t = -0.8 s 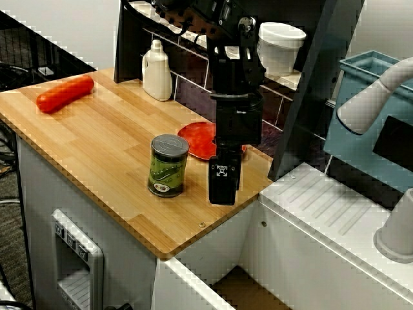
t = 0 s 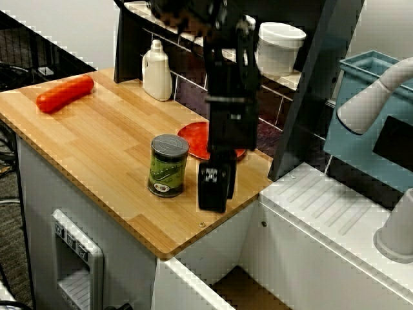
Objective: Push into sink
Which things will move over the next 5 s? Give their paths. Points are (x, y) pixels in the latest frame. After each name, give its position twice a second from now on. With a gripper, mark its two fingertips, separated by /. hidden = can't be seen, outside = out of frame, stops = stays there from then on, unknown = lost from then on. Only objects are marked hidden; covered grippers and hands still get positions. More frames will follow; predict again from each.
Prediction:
green tin can: (168, 166) (168, 166) (168, 166) (168, 166) (168, 166) (168, 166) (168, 166) (168, 166) (175, 171) (184, 175) (190, 173)
black robot gripper: (212, 211)/(221, 196) (192, 161)/(217, 151) (143, 96)/(177, 94) (102, 70)/(135, 73) (92, 107)/(120, 100) (92, 153)/(116, 135) (112, 156)/(133, 139) (126, 157)/(146, 140) (126, 192)/(149, 175) (128, 222)/(151, 204) (133, 179)/(154, 166)

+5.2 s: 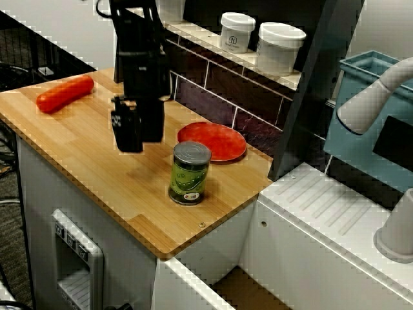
green tin can: (190, 173) (215, 201) (241, 230) (242, 273) (263, 305) (263, 309) stops
black robot gripper: (132, 151)/(151, 141) (156, 182)/(176, 171) (179, 212)/(200, 201) (195, 235)/(217, 222) (190, 237)/(212, 225) stops

